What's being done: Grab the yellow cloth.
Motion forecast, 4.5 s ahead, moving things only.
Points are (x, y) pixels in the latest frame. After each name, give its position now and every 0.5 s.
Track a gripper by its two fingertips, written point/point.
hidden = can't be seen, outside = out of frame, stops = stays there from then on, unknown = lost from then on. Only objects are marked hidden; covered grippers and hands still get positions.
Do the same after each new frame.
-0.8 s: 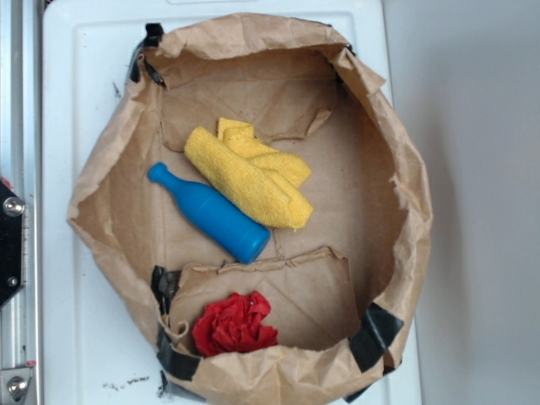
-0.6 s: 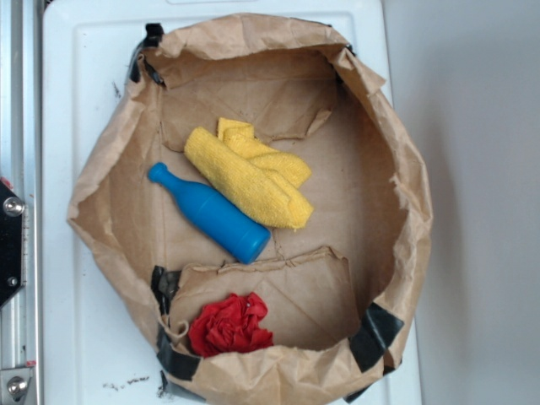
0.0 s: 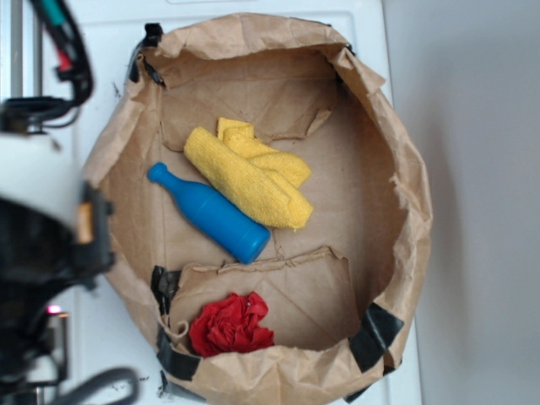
yellow cloth: (250, 175) (250, 175) (250, 175) (250, 175) (250, 175) (250, 175) (248, 177) (243, 178) (220, 176) (193, 180)
black robot gripper: (34, 219)/(25, 291) (182, 145)/(169, 220) (225, 150)/(210, 224) (245, 152)/(229, 225) (262, 152)/(245, 224) (305, 157)/(290, 227) (280, 173)/(260, 241) (265, 190)/(252, 232) (260, 171)/(249, 209) (236, 150)/(229, 187)

